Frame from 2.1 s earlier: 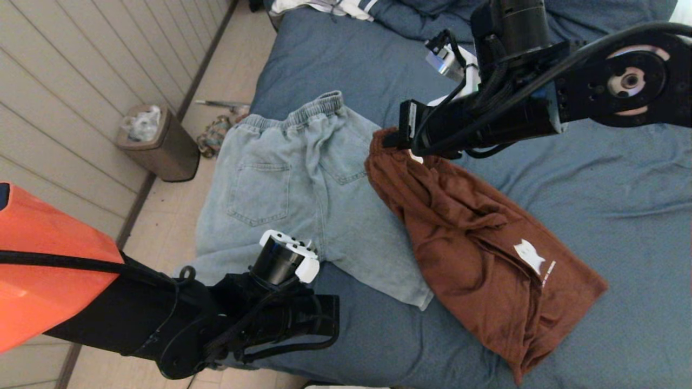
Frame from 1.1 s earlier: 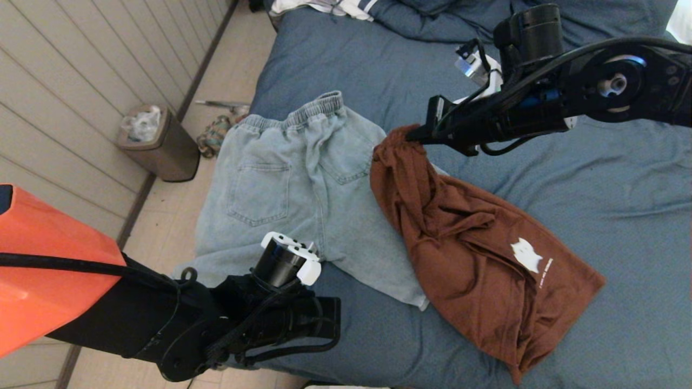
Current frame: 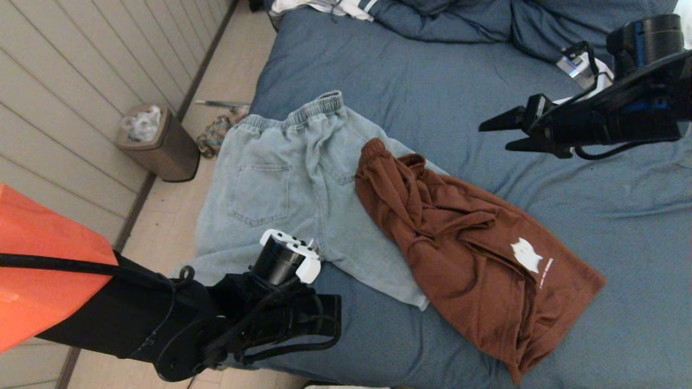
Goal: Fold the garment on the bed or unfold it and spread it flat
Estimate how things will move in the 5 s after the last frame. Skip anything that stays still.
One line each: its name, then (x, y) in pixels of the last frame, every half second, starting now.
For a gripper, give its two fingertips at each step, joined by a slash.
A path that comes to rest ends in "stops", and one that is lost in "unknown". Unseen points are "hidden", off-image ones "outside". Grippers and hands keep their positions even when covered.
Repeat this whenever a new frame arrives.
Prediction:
robot's right gripper: (478, 129)/(505, 146) (524, 232)/(525, 232) (527, 252)/(537, 249) (492, 262)/(522, 255) (480, 266)/(517, 259) (484, 255)/(525, 248) (493, 255)/(520, 252) (511, 247)/(512, 246) (560, 267)/(561, 267) (582, 282)/(583, 282) (572, 284)/(591, 285)

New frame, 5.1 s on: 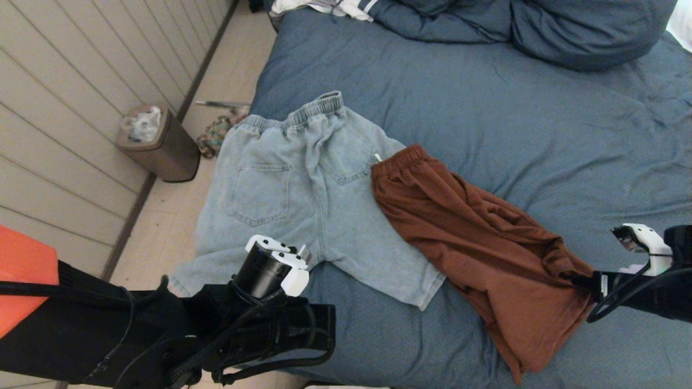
robot's left gripper: (333, 319)/(334, 319) (333, 319)/(334, 319) (336, 324)/(337, 324) (338, 327)/(339, 327) (337, 327)/(338, 327) (339, 329)/(340, 329) (339, 329)/(340, 329) (330, 312)/(331, 312) (331, 301)/(332, 301) (333, 302)/(334, 302) (335, 307)/(336, 307)
robot's right gripper: (571, 282)/(594, 284) (600, 250)/(624, 254) (606, 240)/(608, 240) (581, 262)/(582, 262) (540, 264)/(542, 264) (571, 251)/(573, 251) (609, 253)/(611, 253) (577, 204)/(578, 205) (438, 169)/(440, 169) (395, 174)/(396, 174) (399, 169)/(400, 169)

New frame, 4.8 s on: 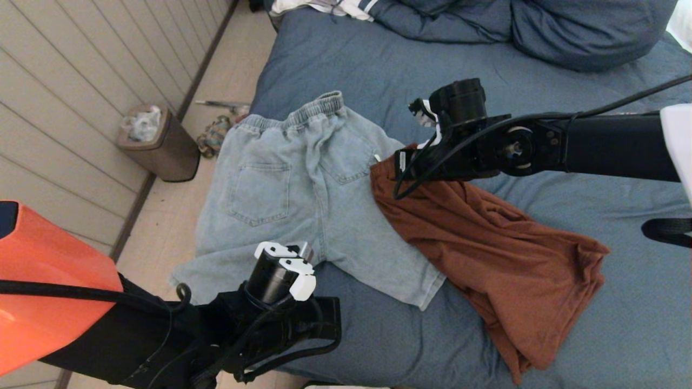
robot's left gripper: (335, 305)/(336, 305) (334, 308)/(335, 308) (334, 307)/(335, 307) (334, 306)/(335, 306) (336, 310)/(337, 310) (336, 310)/(337, 310) (334, 298)/(335, 298) (318, 280)/(319, 280) (321, 292)/(322, 292) (325, 303)/(326, 303) (329, 311)/(330, 311)
robot's right gripper: (397, 169)/(399, 169) (400, 175)/(401, 175) (407, 171)/(408, 171) (415, 157)/(416, 156) (436, 153)/(437, 153) (430, 143)/(431, 143) (441, 128)/(442, 128) (542, 175)/(544, 175) (606, 236)/(628, 243) (592, 261)/(627, 269) (562, 276)/(599, 285)

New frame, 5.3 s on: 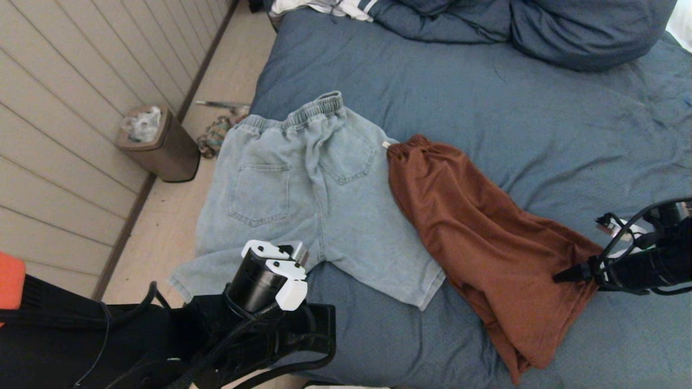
brown shorts: (498, 250) (498, 250) (503, 251) (509, 253) (540, 264) (548, 270) (542, 257) (518, 233) (503, 226) (500, 229) (498, 230)
robot's right gripper: (551, 282)/(588, 291) (562, 279)/(576, 282) (567, 280)/(569, 281) (606, 281)/(608, 281) (658, 297)/(660, 298) (683, 322)/(686, 323) (617, 248)/(619, 249) (525, 166)/(526, 167) (469, 173)/(471, 174) (446, 175)/(460, 181) (464, 150)/(491, 163)

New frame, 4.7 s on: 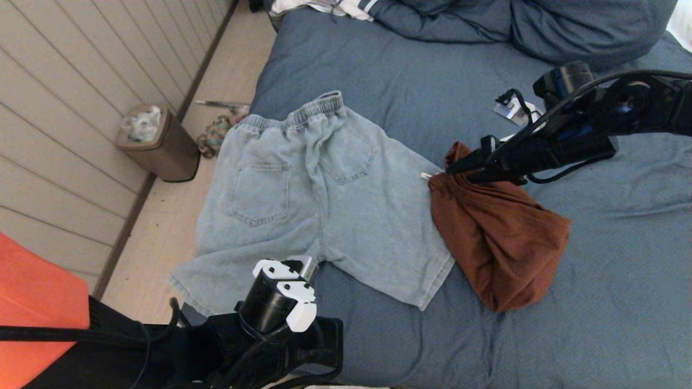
brown shorts: (498, 230) (498, 230) (498, 230) (497, 231) (494, 231) (489, 232) (485, 234) (483, 234) stops
robot's right gripper: (447, 171)/(466, 180) (498, 140)/(519, 150) (557, 165)/(559, 165) (551, 212)/(553, 212) (536, 237)/(537, 237) (487, 234)/(488, 234) (420, 225)/(421, 224) (488, 186)/(489, 186) (542, 227)/(543, 227) (533, 242)/(535, 242) (502, 257)/(503, 257)

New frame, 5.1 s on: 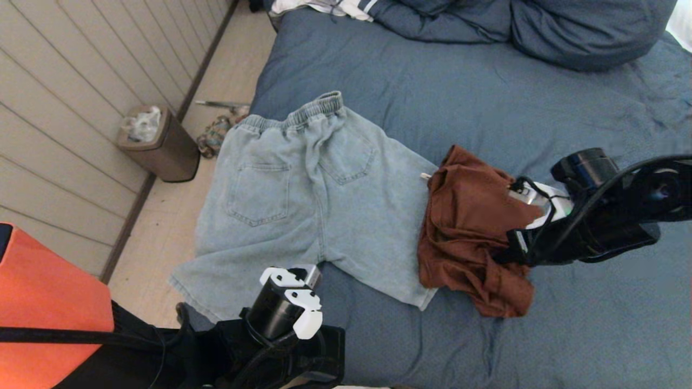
robot's left gripper: (338, 332)/(340, 332) (340, 330)/(341, 331) (340, 331)/(341, 331) (340, 331)/(341, 331) (341, 331)/(342, 331) (342, 333)/(343, 333) (342, 332)/(343, 332) (342, 329)/(343, 329) (316, 287)/(317, 287) (305, 285)/(306, 285) (305, 292)/(306, 292)
robot's right gripper: (492, 261)/(493, 261) (430, 275)/(432, 275) (442, 236)/(443, 236) (492, 251)/(494, 251) (508, 264)/(509, 264) (445, 260)/(446, 260) (397, 252)/(398, 252) (403, 236)/(404, 236) (469, 183)/(470, 184) (493, 186)/(517, 187) (519, 198)/(560, 200)

